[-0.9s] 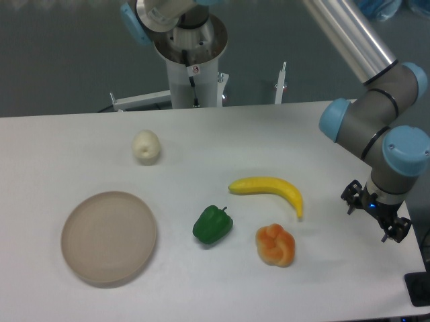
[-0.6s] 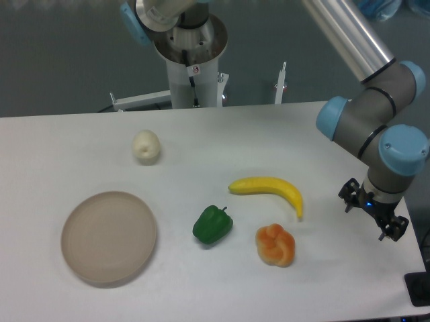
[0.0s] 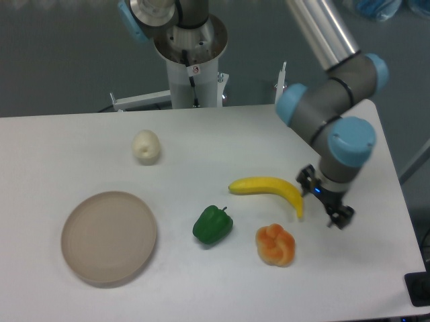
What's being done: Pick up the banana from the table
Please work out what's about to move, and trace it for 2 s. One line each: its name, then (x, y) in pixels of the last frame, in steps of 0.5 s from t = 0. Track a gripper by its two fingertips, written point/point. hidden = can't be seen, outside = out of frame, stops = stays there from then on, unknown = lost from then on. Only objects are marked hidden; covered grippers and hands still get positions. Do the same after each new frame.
yellow banana: (271, 190) (271, 190) (277, 193) (310, 190) (343, 187)
gripper: (332, 224)/(306, 198) (285, 198)/(273, 169) (279, 192)/(274, 181) (296, 194)/(291, 184) (347, 181)/(340, 170)

